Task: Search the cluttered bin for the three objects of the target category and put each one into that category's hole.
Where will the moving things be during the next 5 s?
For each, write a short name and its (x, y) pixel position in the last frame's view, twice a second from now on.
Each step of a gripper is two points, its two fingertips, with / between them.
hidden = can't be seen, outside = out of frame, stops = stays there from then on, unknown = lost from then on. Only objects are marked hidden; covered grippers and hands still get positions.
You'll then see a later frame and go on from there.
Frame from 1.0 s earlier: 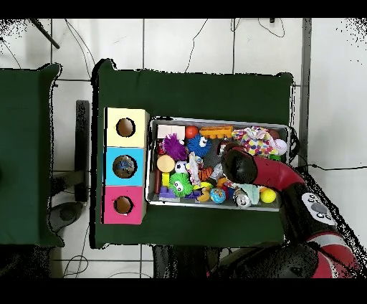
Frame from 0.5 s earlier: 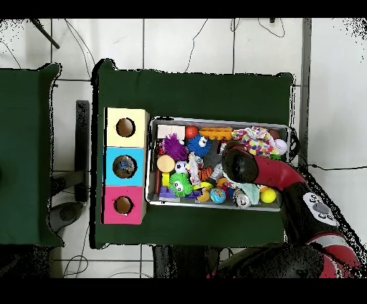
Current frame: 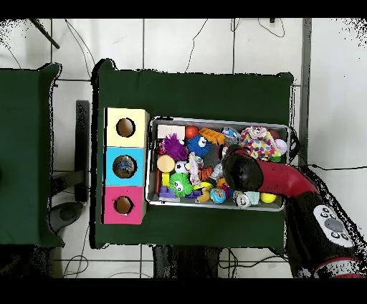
crushed plastic bottle with blue label: (231, 141) (234, 140) (227, 151) (216, 162) (204, 169) (193, 173) (175, 177) (161, 182) (154, 180) (147, 176) (140, 174)
long orange toy brick: (213, 137) (218, 136) (222, 135) stops
mint green cloth: (246, 180) (246, 177) (244, 172) stops
robot gripper: (227, 146)/(236, 147) (231, 147)/(240, 148) (224, 157)/(232, 158) (213, 169)/(222, 170) (201, 175)/(209, 177) (189, 180)/(197, 181) (170, 184)/(179, 185) (155, 187)/(164, 188) (148, 186)/(156, 187) (140, 182)/(148, 183) (133, 179)/(141, 180)

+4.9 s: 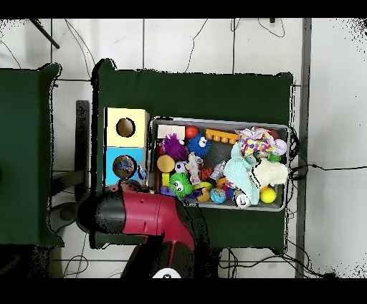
crushed plastic bottle with blue label: (142, 174) (134, 173) (127, 173) (129, 169) (131, 166) (129, 165) (127, 165) stops
robot gripper: (134, 180)/(143, 181) (127, 178)/(135, 180) (121, 179)/(130, 180) (122, 173)/(131, 175) (123, 170)/(133, 171) (122, 169)/(131, 170) (120, 169)/(129, 170) (117, 167)/(133, 169) (116, 167)/(134, 169) (117, 168)/(135, 171) (121, 172)/(139, 177)

